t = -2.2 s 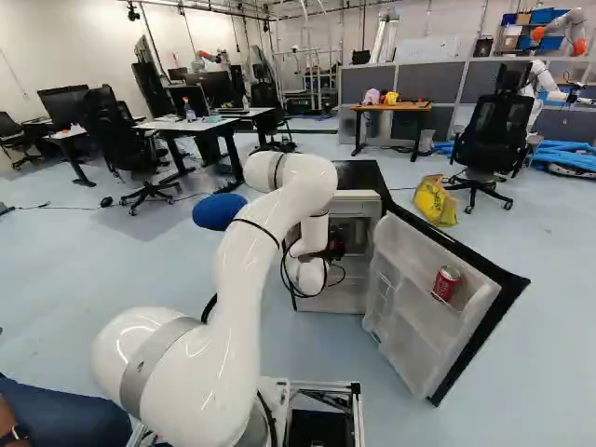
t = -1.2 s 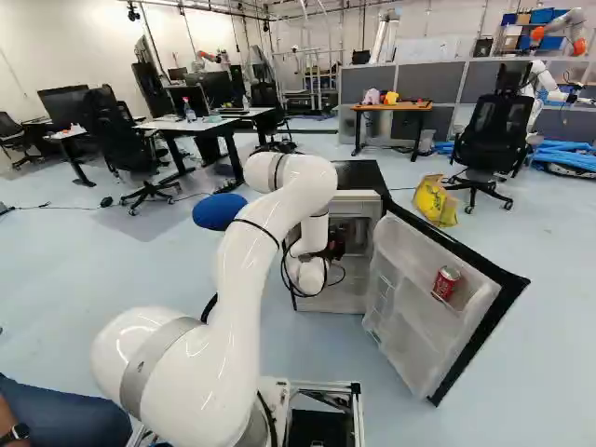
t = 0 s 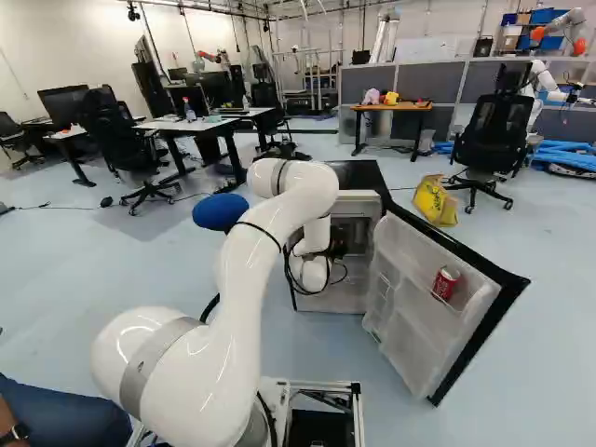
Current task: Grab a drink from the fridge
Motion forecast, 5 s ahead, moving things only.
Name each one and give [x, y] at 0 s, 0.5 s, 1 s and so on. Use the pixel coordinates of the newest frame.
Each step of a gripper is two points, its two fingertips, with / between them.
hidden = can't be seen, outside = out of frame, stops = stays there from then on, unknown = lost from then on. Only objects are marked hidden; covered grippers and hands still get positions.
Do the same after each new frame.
red soda can: [331, 240] [331, 240] [331, 240] [331, 240] [330, 242] [329, 245] [327, 249] [324, 253] [322, 253] stops
robot's right gripper: [329, 241]/[347, 244] [329, 239]/[347, 242] [327, 238]/[345, 240] [332, 238]/[342, 239] [332, 241]/[342, 243] [330, 242]/[341, 244] [327, 245]/[338, 247] [322, 251]/[333, 253] [320, 250]/[332, 252] stops

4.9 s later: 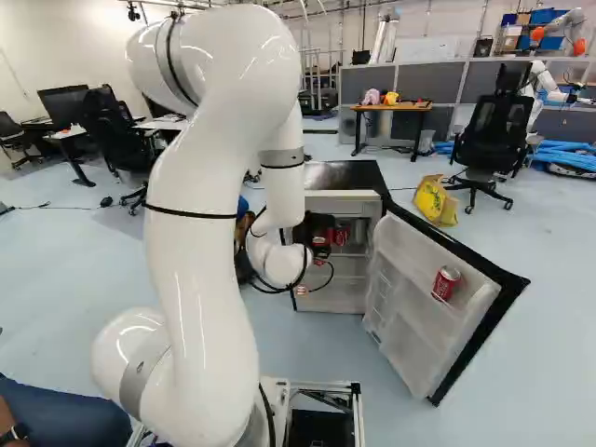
red soda can: [319, 251] [312, 253] [307, 249] [306, 243] [306, 234] [308, 228] [309, 220] [311, 213] [313, 205] [314, 195] [315, 187]
robot's right gripper: [318, 246]/[330, 248] [311, 249]/[324, 251] [305, 244]/[319, 246] [305, 236]/[319, 238] [306, 228]/[320, 230] [308, 222]/[321, 223] [309, 214]/[323, 216] [311, 206]/[325, 208] [313, 197]/[326, 199] [314, 189]/[328, 191] [315, 180]/[329, 182]

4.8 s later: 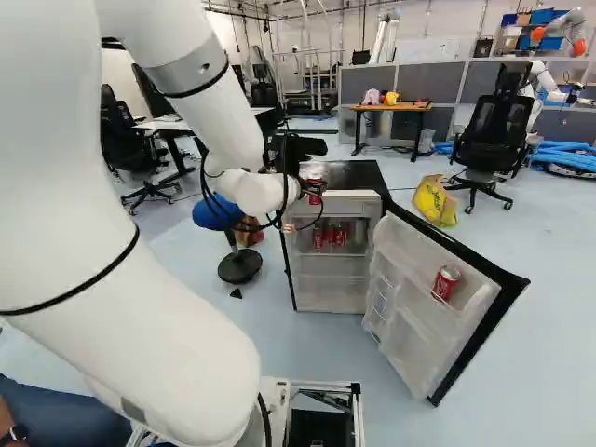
red soda can: [315, 191] [316, 182] [315, 174] [313, 170] [310, 166] [308, 163] stops
robot's right gripper: [315, 184]/[329, 186] [316, 175]/[329, 177] [316, 168]/[329, 170] [314, 165]/[326, 167] [312, 160]/[324, 162] [309, 157]/[320, 158] [305, 157]/[316, 157] [304, 158]/[315, 157] [304, 159]/[315, 159] [298, 159]/[320, 158] [291, 163]/[322, 161]

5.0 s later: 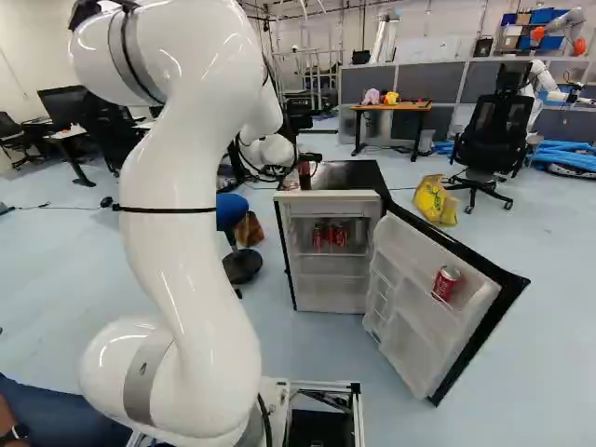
robot's right gripper: [291, 163]/[322, 161] [292, 168]/[324, 167] [295, 176]/[329, 172] [304, 181]/[340, 174] [318, 184]/[357, 175] [334, 194]/[375, 186] [350, 198]/[393, 196] [365, 201]/[410, 205] [381, 202]/[426, 213] [396, 203]/[441, 221] [412, 205]/[457, 226]

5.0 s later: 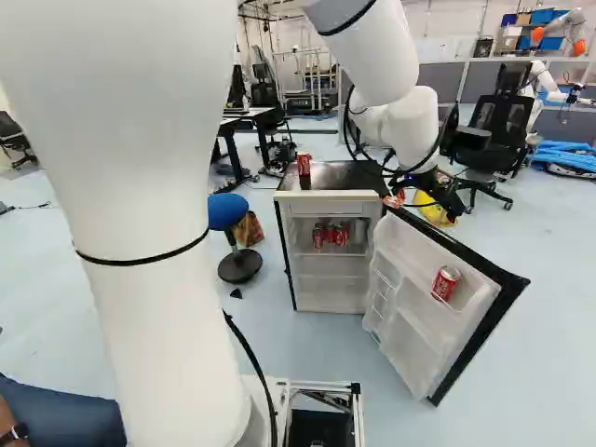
black mini fridge door with white lining: [436, 300] [436, 300] [436, 300] [436, 300] [436, 300] [436, 300] [436, 300] [436, 300] [436, 300] [429, 302] [423, 305]
robot's right gripper: [412, 205]/[457, 226] [430, 205]/[476, 228] [445, 206]/[491, 230] [451, 206]/[497, 230] [453, 209]/[498, 232] [455, 213]/[498, 236] [449, 225]/[491, 249] [446, 228]/[487, 253] [442, 232]/[483, 259] [438, 237]/[480, 265] [435, 242]/[476, 271]

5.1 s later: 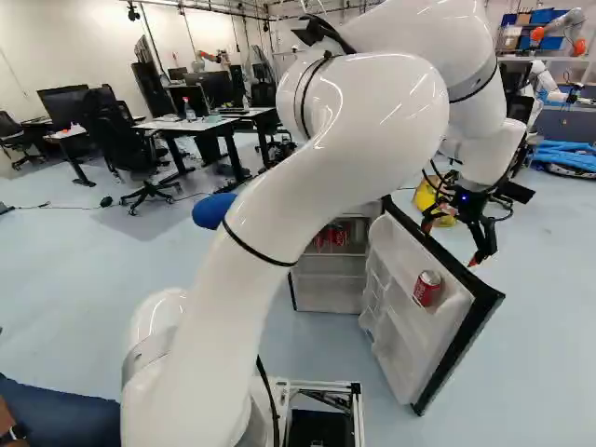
black mini fridge door with white lining: [422, 305] [407, 308] [385, 310] [367, 307] [356, 301] [347, 295] [339, 291] [335, 285] [334, 279] [332, 275] [332, 272]
robot's right gripper: [434, 242]/[476, 272] [426, 247]/[467, 278] [414, 252]/[455, 284] [402, 256]/[442, 289] [387, 259]/[426, 292] [370, 260]/[408, 293] [352, 261]/[390, 290] [333, 261]/[371, 288] [319, 259]/[358, 283] [312, 256]/[350, 275] [306, 252]/[343, 268]

